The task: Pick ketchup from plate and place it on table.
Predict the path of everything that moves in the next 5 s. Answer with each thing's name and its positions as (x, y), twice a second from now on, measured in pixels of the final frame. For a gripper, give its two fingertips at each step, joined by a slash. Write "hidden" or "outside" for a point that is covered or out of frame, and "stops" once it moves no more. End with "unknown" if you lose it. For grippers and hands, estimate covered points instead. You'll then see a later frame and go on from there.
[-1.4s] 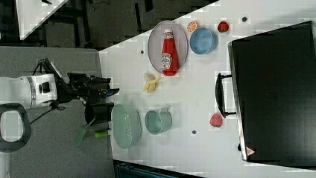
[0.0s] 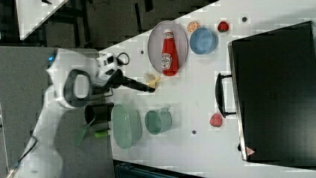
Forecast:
red ketchup bottle: (169, 54) (169, 54) (167, 53) (165, 52) (161, 50) (151, 55) (136, 64) (138, 73) (161, 83) (184, 92) (189, 92)
black robot gripper: (149, 89)/(155, 90) (163, 71)/(169, 70) (170, 65)/(176, 64) (171, 63)/(177, 61) (169, 61)/(175, 60) (159, 69)/(166, 69) (145, 82)/(153, 83) (146, 94)/(154, 94) (167, 103)/(174, 102) (186, 112)/(193, 110) (157, 101)/(167, 106)

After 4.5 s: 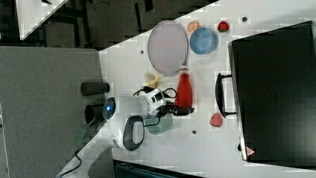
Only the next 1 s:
red ketchup bottle: (184, 92) (189, 92) (193, 93)
black robot gripper: (187, 113)/(194, 110) (158, 101)/(168, 106) (129, 90)/(143, 102)

